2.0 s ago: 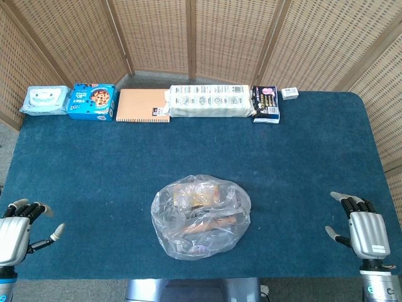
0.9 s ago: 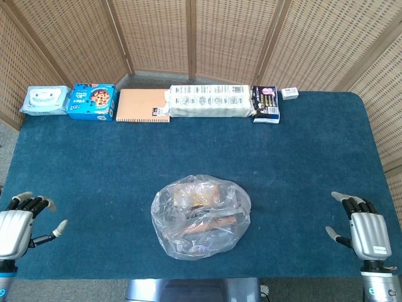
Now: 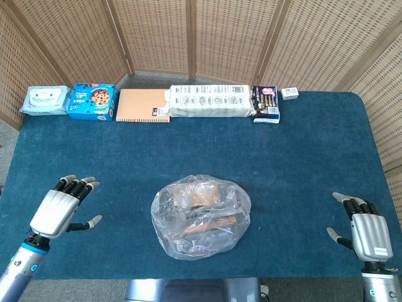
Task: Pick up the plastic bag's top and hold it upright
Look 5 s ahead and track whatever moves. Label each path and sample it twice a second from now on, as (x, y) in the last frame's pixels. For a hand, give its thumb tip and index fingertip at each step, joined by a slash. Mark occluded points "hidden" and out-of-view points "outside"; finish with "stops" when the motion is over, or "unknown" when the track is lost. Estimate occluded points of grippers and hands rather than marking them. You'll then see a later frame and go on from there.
clear plastic bag with groceries: (201, 216) (201, 216) (201, 216) (201, 216) (202, 216) (203, 216) (202, 216) (203, 216) (203, 215) (203, 214) (201, 208)
left robot hand: (100, 217)/(99, 184) (107, 227)/(106, 194) (136, 226)/(136, 199) (158, 231)/(157, 205) (177, 222)/(177, 201) (179, 202)/(186, 193) (169, 196)/(181, 190) (178, 194)/(190, 186) (189, 181)/(208, 184) (184, 165)/(211, 175) (163, 153)/(194, 157)
right robot hand: (328, 228)/(334, 194) (328, 230)/(334, 195) (331, 231)/(338, 196) (334, 232)/(342, 197) (337, 233)/(346, 198) (339, 233)/(348, 198) (338, 233)/(347, 198) (341, 234)/(350, 198) stops

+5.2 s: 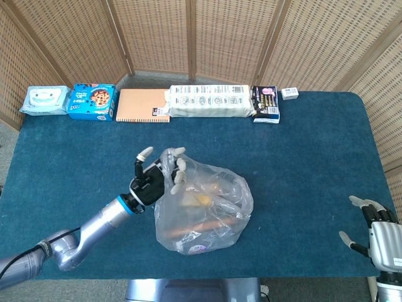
left robot hand: (151, 148)/(184, 150) (147, 150)/(180, 160) (150, 148)/(178, 165) (148, 142)/(177, 158) (159, 140)/(187, 156) (175, 139)/(202, 157) (184, 139)/(209, 157) (186, 139)/(212, 157) (183, 140)/(209, 158) (170, 142)/(195, 159) (171, 146)/(195, 162)
right robot hand: (340, 232)/(351, 197) (335, 228)/(344, 192) (320, 218)/(325, 183) (306, 218)/(308, 182) (287, 214)/(290, 177) (264, 209)/(267, 172) (247, 208)/(249, 168) (233, 208)/(235, 167) (225, 196)/(230, 176) (241, 187)/(256, 185) (244, 189)/(264, 186)

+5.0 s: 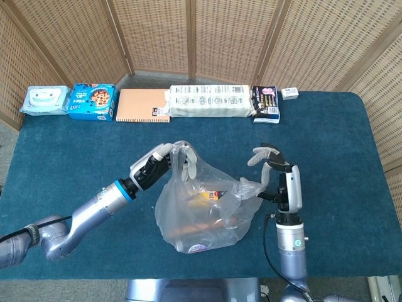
left robot hand: (171, 146)/(195, 162) (177, 149)/(200, 164) (185, 154)/(207, 171) (190, 160)/(213, 178) (196, 167)/(220, 184) (205, 172)/(227, 189) (210, 175)/(232, 191) (212, 170)/(228, 192) (206, 159)/(222, 184) (202, 155)/(220, 181) (204, 158)/(221, 184)
right robot hand: (244, 189)/(264, 186) (240, 182)/(249, 165) (233, 173)/(241, 148) (228, 171)/(237, 143) (221, 169)/(230, 140) (210, 163)/(219, 133) (204, 155)/(212, 126) (200, 157)/(206, 128) (204, 159)/(210, 129) (212, 160)/(218, 127) (217, 160)/(223, 126)

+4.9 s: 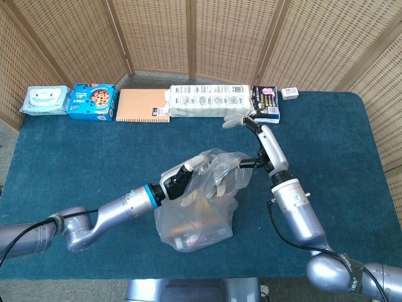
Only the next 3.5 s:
clear plastic bag with groceries: (201, 201) (200, 202) (200, 197) (198, 195) (197, 194) (196, 194) (195, 193) (195, 191)
left robot hand: (203, 157)/(221, 184) (207, 162)/(219, 187) (197, 145)/(205, 172) (193, 141)/(202, 168) (187, 138)/(197, 167) (183, 134)/(194, 165) (184, 126)/(193, 161) (192, 122)/(198, 159)
right robot hand: (217, 160)/(224, 126) (217, 158)/(222, 126) (225, 160)/(231, 126) (241, 162)/(243, 126) (257, 160)/(261, 124) (280, 160)/(284, 126) (293, 163)/(300, 131) (299, 163)/(308, 132)

